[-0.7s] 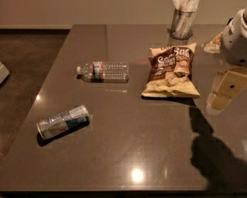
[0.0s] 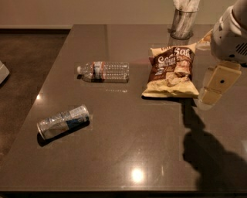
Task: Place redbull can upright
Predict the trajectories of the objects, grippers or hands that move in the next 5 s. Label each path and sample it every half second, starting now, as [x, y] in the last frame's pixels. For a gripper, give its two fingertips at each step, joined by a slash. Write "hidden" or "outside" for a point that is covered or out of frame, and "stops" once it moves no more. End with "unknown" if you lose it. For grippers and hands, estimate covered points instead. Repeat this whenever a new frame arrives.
silver and blue Red Bull can: [63, 122] [63, 122] [63, 122] [63, 122] [63, 122] [63, 122] [63, 122] [63, 122] [63, 122] [64, 120] [70, 109]
robot gripper with yellow fingers: [204, 106]/[198, 46] [180, 98]/[172, 41] [159, 95]/[149, 41] [140, 97]/[126, 46] [121, 113]/[98, 60] [103, 131]/[78, 80] [89, 143]/[64, 97] [77, 149]/[55, 108] [67, 143]/[54, 114] [61, 134]/[56, 115] [66, 121]/[60, 102]

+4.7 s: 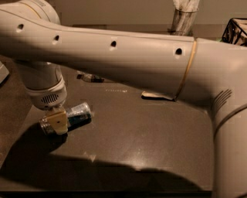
silver and blue Red Bull can: [66, 119] [72, 104] [79, 90] [84, 80] [86, 80] [88, 79] [91, 79] [95, 81] [98, 84] [102, 86] [105, 89]
robot gripper with yellow fingers: [62, 132]/[56, 113] [67, 115]/[63, 97] [72, 99]/[69, 81] [75, 87]/[74, 69] [76, 84]/[78, 67] [78, 79]/[84, 65] [80, 78]/[88, 65] [85, 80]/[93, 67] [90, 83]/[97, 70] [94, 87]/[102, 74] [96, 91]/[105, 77]

